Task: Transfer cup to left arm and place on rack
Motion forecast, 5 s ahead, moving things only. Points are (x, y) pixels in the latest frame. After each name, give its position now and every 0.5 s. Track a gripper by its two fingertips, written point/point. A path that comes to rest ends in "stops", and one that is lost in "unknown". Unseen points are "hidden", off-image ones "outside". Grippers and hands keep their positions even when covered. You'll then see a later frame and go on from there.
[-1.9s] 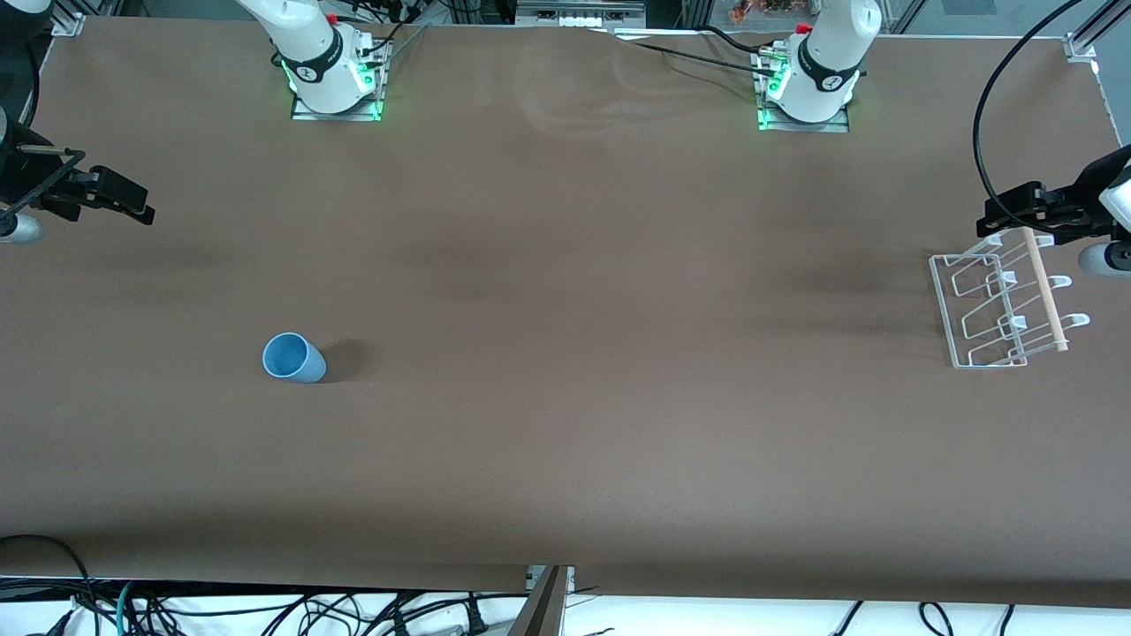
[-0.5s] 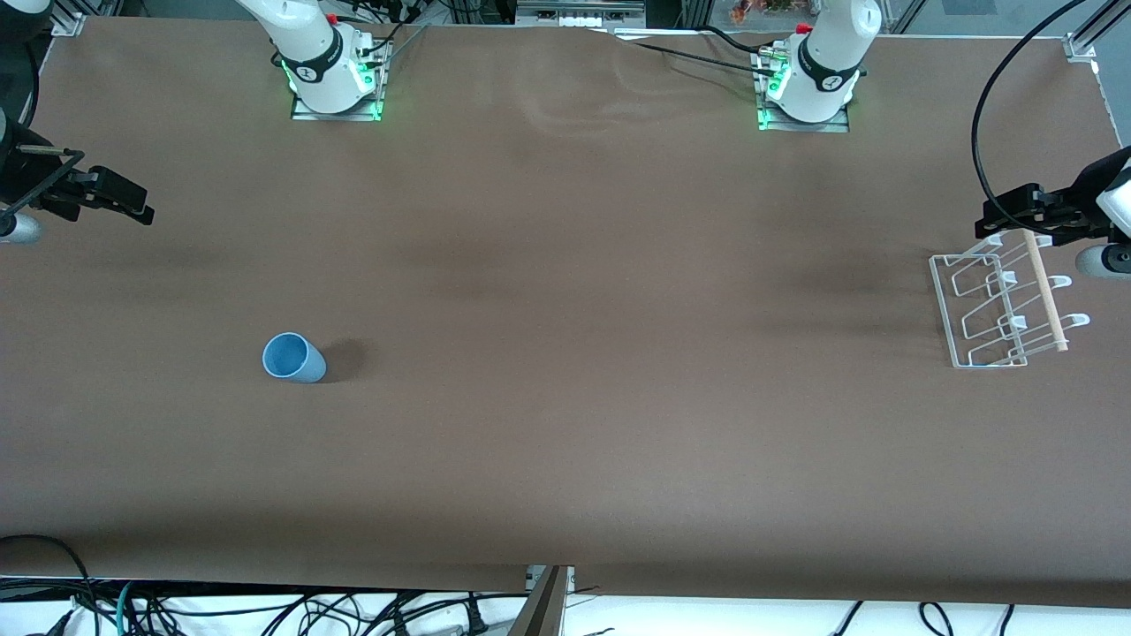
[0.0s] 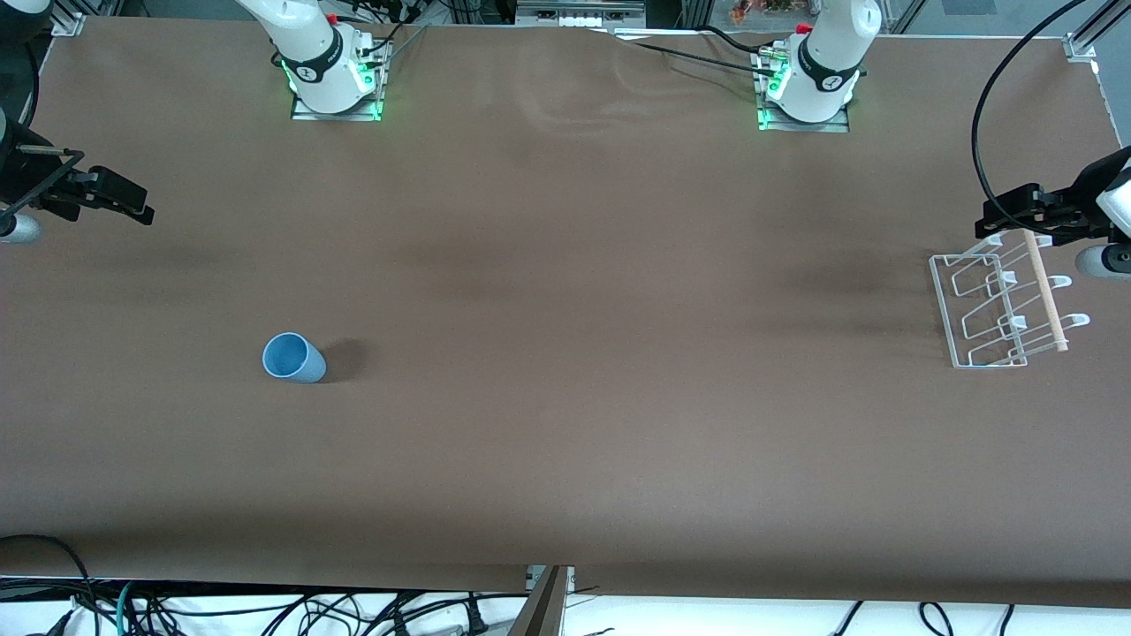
blue plastic cup: (293, 359) (293, 359) (293, 359) (293, 359) (293, 359) (293, 359) (293, 359) (304, 349) (345, 312) (470, 275) (588, 255)
robot's left gripper: (979, 230)/(1049, 237) (979, 230)/(1050, 237) (979, 231)/(1050, 237) (977, 241)/(1047, 248) (970, 248)/(1038, 254) (960, 249)/(1028, 257) (948, 245)/(1010, 271) (902, 235)/(944, 281) (844, 233)/(873, 290) (764, 244)/(776, 311) (693, 229)/(699, 294)
robot's right gripper: (79, 215)/(148, 218) (92, 201)/(158, 204) (102, 215)/(168, 218) (138, 293)/(198, 295) (203, 337)/(257, 337) (232, 350)/(277, 350) (265, 354)/(284, 354) (270, 356)/(273, 356) (321, 314)/(323, 313) (443, 281)/(445, 280) (567, 265)/(569, 264)

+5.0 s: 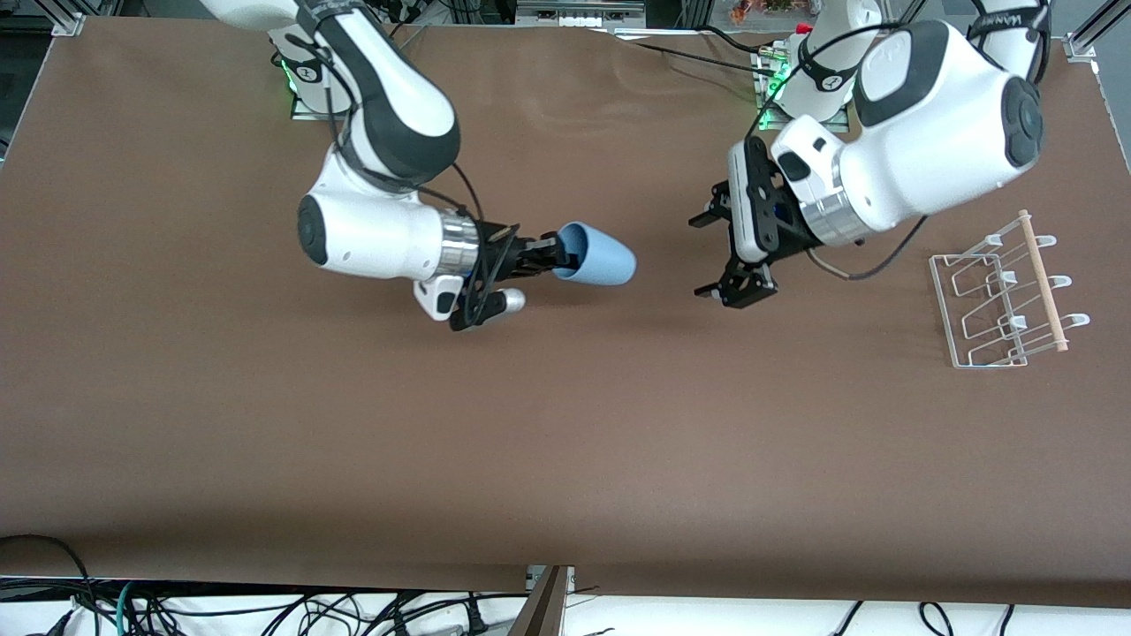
blue plastic cup: (594, 254) (619, 242) (645, 230) (648, 229) (647, 230) hidden hidden hidden (1094, 279) (1082, 281) (1068, 278)
robot's left gripper: (693, 227)/(699, 291) (669, 222)/(675, 281) (658, 219)/(663, 276) (654, 224)/(658, 269) (654, 225)/(659, 268) (724, 242)/(732, 286) (931, 260)/(950, 301) (1065, 237)/(1089, 276) (1095, 258)/(1101, 302) (1096, 264)/(1095, 307) (1082, 261)/(1081, 303)
robot's right gripper: (571, 264)/(573, 263) (617, 244)/(619, 243) (630, 239)/(632, 238) (631, 241)/(633, 239) (628, 241)/(639, 235) (588, 242)/(628, 214) (429, 260)/(480, 232) (283, 278)/(346, 256) (111, 276)/(181, 258) (63, 213)/(139, 204) (58, 182)/(131, 183)

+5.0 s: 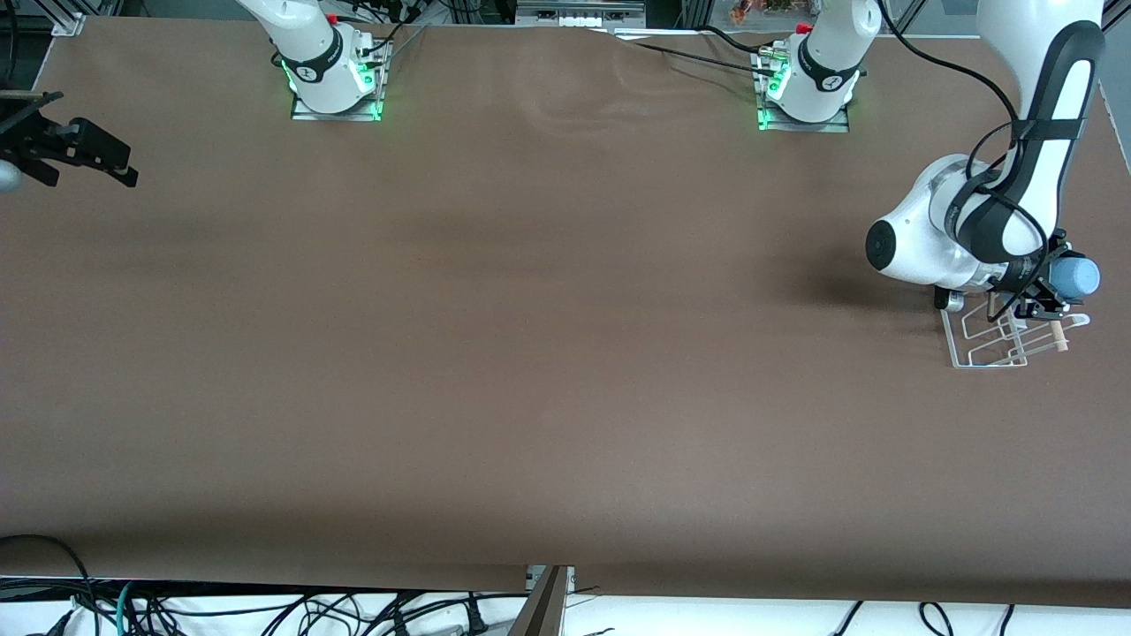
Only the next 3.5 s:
blue plastic cup: (1067, 277) (1057, 274) (1052, 274) (1031, 281) (1000, 287) (986, 290) hidden (986, 290)
robot's left gripper: (1082, 261)/(1081, 303) (1074, 258)/(1072, 299) (1068, 258)/(1066, 298) (1048, 266)/(1048, 304) (1035, 266)/(1035, 312) (1001, 270)/(1026, 317) (968, 290)/(1026, 327) (977, 265)/(1046, 275)

